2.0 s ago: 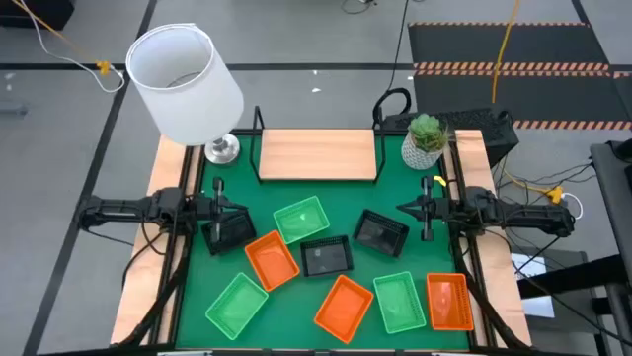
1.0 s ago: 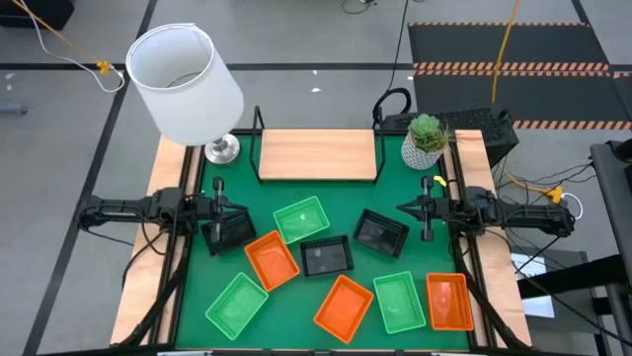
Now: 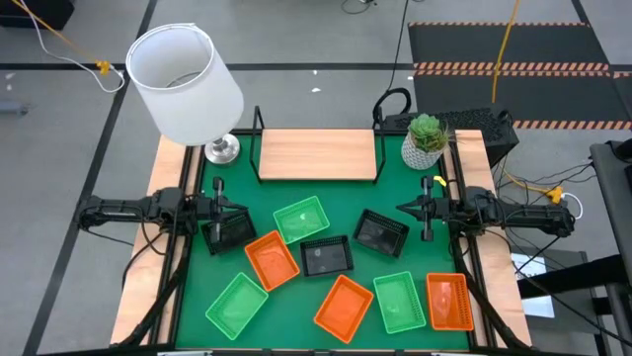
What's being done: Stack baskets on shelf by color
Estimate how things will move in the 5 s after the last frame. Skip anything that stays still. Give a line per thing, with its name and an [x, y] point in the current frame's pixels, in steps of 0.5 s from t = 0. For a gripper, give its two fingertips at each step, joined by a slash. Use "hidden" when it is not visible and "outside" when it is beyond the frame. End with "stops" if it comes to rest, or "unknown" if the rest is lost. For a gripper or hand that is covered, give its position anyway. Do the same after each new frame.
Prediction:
robot's left gripper: [249, 210]/[249, 212] [249, 210]/[249, 212] [249, 210]/[249, 212] [249, 210]/[249, 212] [249, 210]/[249, 212] [248, 209]/[248, 211] [248, 208]/[248, 210] [248, 208]/[248, 210] [247, 208]/[247, 210] [236, 196]/[236, 196] [241, 181]/[241, 181]
robot's right gripper: [396, 209]/[396, 209] [396, 209]/[396, 209] [396, 209]/[396, 209] [396, 209]/[396, 209] [397, 207]/[397, 207] [400, 199]/[400, 199] [401, 182]/[401, 182] [401, 177]/[401, 177] [398, 181]/[398, 181] [395, 183]/[395, 183] [391, 188]/[391, 188]

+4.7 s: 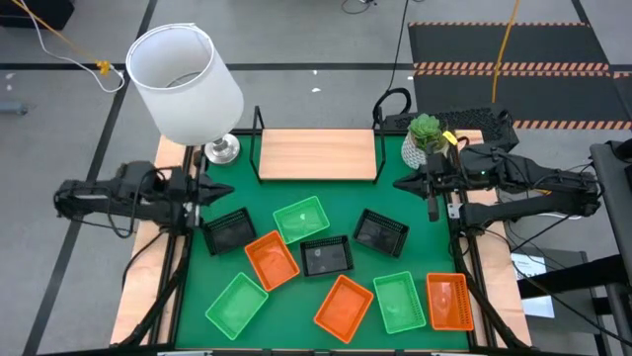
black plastic basket: [381, 233] [381, 233] [381, 233] [381, 233] [381, 233] [381, 233] [381, 233] [382, 228] [375, 219] [362, 196] [355, 164]
robot's left gripper: [237, 189]/[237, 189] [247, 180]/[247, 180] [265, 196]/[265, 196] [275, 205]/[275, 205] [276, 205]/[276, 206] [282, 207]/[282, 208] stops
robot's right gripper: [393, 185]/[393, 185] [390, 189]/[390, 189] [388, 194]/[388, 194] [394, 217]/[394, 216] [403, 245]/[401, 235] [404, 251]/[399, 242] [402, 249]/[397, 242] [400, 243]/[400, 243] [386, 234]/[386, 233] [371, 217]/[370, 216] [357, 183]/[357, 182]

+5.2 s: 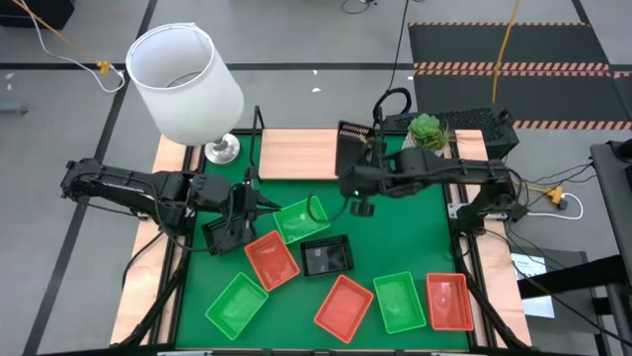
black plastic basket: [354, 150] [357, 133] [353, 136] [355, 141] [358, 146] stops
robot's left gripper: [282, 207]/[282, 209] [282, 207]/[282, 209] [282, 207]/[282, 209] [282, 207]/[282, 209] [282, 207]/[282, 209] [282, 207]/[282, 209] [282, 207]/[282, 209] [282, 207]/[282, 209] [282, 207]/[282, 209] [297, 220]/[296, 223] [304, 223]/[301, 237]
robot's right gripper: [355, 172]/[355, 172] [354, 155]/[354, 155] [350, 154]/[350, 153] [350, 158]/[350, 157] [353, 161]/[353, 160] [355, 163]/[355, 162] [351, 167]/[352, 166] [351, 168]/[352, 164] [349, 172]/[350, 162] [351, 207]/[352, 195] [362, 224]/[362, 213]

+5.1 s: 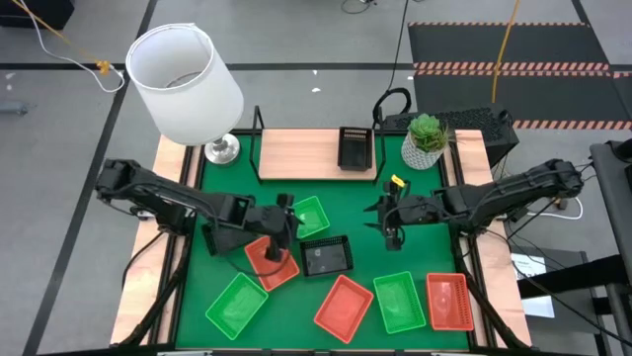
green plastic basket: [301, 220] [301, 220] [300, 221] [301, 221] [304, 220] [305, 219] [307, 218] [311, 215] [317, 187] [318, 150] [313, 145]
robot's left gripper: [304, 224]/[301, 238] [292, 222]/[289, 231] [281, 218]/[275, 225] [281, 217]/[275, 223] [281, 220]/[278, 223] [285, 221]/[282, 224] [286, 221]/[282, 226] [288, 223]/[287, 224] [296, 206]/[296, 207] [305, 168]/[305, 168] [303, 163]/[303, 164]

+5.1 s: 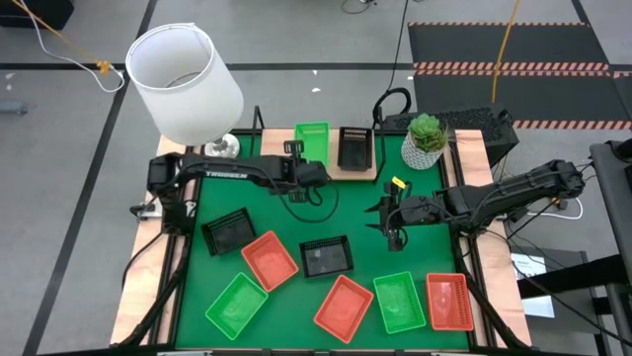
robot's left gripper: [303, 163]/[303, 164] [305, 167]/[305, 168] [307, 163]/[307, 164] [310, 162]/[310, 164] [309, 161]/[309, 163] [309, 160]/[309, 162] [308, 161]/[308, 163] [308, 158]/[309, 166] [309, 166]/[312, 179] [305, 207]/[305, 217] [308, 222]/[309, 232]
robot's right gripper: [365, 225]/[364, 213] [365, 225]/[364, 213] [365, 225]/[364, 213] [365, 225]/[364, 213] [365, 225]/[364, 213] [365, 225]/[364, 213] [365, 225]/[364, 213] [365, 225]/[364, 213] [365, 225]/[364, 213] [361, 229]/[362, 217] [354, 265]/[353, 253]

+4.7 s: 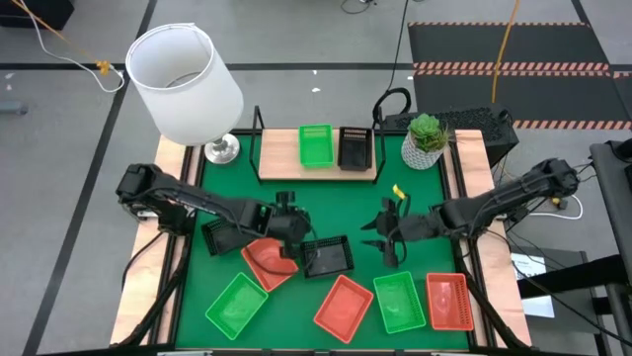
orange plastic basket: [344, 309] [344, 309] [344, 309] [344, 309] [344, 308] [343, 300] [342, 276] [335, 254] [330, 244] [326, 241] [320, 236]
robot's left gripper: [304, 217]/[305, 227] [307, 224]/[308, 234] [305, 238]/[305, 248] [303, 249]/[302, 259] [304, 249]/[302, 259] [303, 252]/[301, 262] [303, 247]/[301, 258] [310, 249]/[304, 269] [311, 252]/[305, 266] [313, 252]/[308, 264] [307, 257]/[307, 257]
robot's right gripper: [360, 243]/[360, 231] [351, 279]/[350, 267] [354, 319]/[350, 306] [364, 331]/[359, 319] [364, 317]/[361, 311] [362, 309]/[361, 308] [364, 283]/[364, 282] [355, 260]/[354, 260] [348, 248]/[347, 248] [345, 249]/[345, 248] [342, 248]/[341, 245]

